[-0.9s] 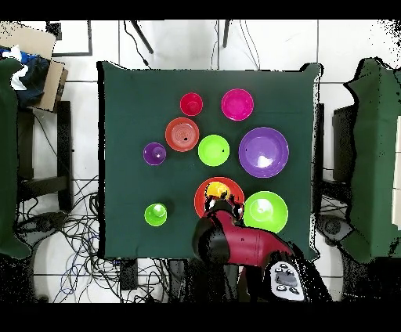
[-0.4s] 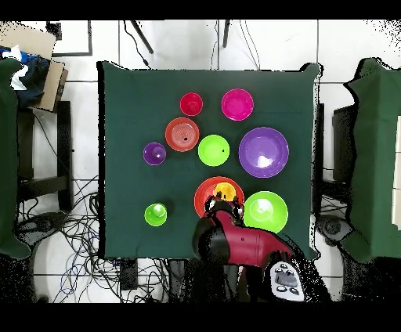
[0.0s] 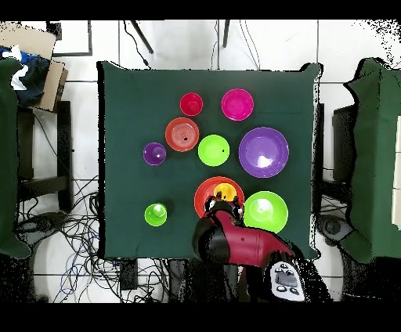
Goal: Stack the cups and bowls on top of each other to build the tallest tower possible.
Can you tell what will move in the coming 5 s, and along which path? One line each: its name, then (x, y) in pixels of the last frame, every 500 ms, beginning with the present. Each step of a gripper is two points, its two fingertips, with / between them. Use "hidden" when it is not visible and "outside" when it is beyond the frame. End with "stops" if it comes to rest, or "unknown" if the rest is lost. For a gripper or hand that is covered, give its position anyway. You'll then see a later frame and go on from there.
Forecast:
gripper: (223, 192)/(234, 195) (220, 193)/(232, 197) (208, 195)/(220, 198) (208, 194)/(220, 198) (202, 192)/(215, 196) (192, 196)/(205, 200) (190, 196)/(202, 201) (187, 189)/(200, 194) (188, 177)/(200, 182) (192, 167)/(204, 173) (194, 162)/(206, 169)

